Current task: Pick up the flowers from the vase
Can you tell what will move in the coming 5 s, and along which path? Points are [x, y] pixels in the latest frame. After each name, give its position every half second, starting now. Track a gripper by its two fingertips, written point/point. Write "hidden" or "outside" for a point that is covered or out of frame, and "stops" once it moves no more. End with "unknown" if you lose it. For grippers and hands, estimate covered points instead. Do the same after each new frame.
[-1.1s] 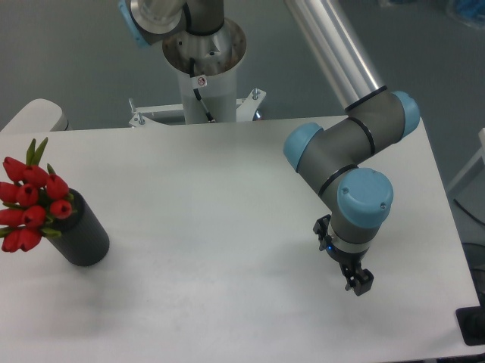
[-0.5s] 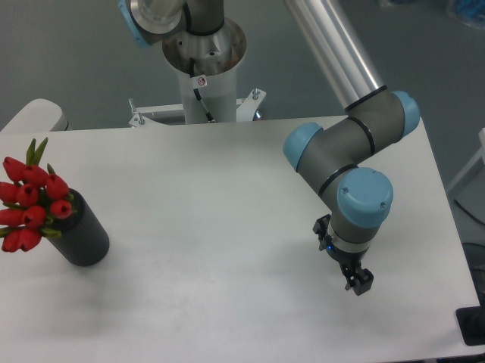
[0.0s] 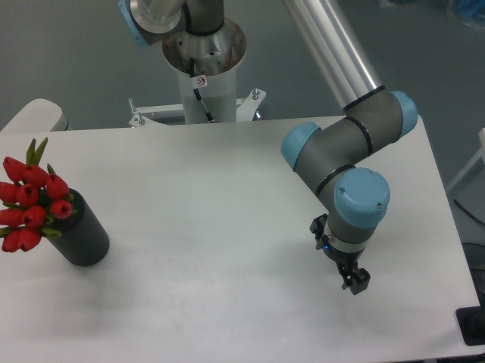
red tulip bouquet: [36, 206] [36, 206] [36, 206] [36, 206] [36, 206] [36, 206] [36, 206] [35, 204] [27, 193] [33, 196] [40, 195]
gripper: [346, 284]/[321, 248] [325, 281]/[302, 245] [261, 277]/[239, 241] [192, 268]/[166, 230] [135, 246]/[113, 204] [89, 229]/[72, 184] [76, 222]/[62, 177] [50, 223]/[41, 178] [39, 206]/[38, 199] [41, 204]/[40, 200] [42, 200]/[40, 195]

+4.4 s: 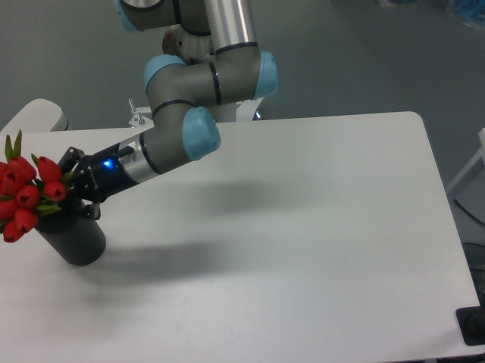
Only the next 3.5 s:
red tulip bouquet: [32, 197] [40, 195] [47, 193] [61, 190] [117, 209] [192, 257] [241, 287] [262, 286]
gripper: [41, 205]/[40, 201] [43, 201]/[42, 196] [45, 197]/[43, 192] [55, 195]/[51, 189] [97, 208]/[93, 202] [188, 267]/[187, 266] [252, 279]/[250, 278] [277, 264]/[275, 263]

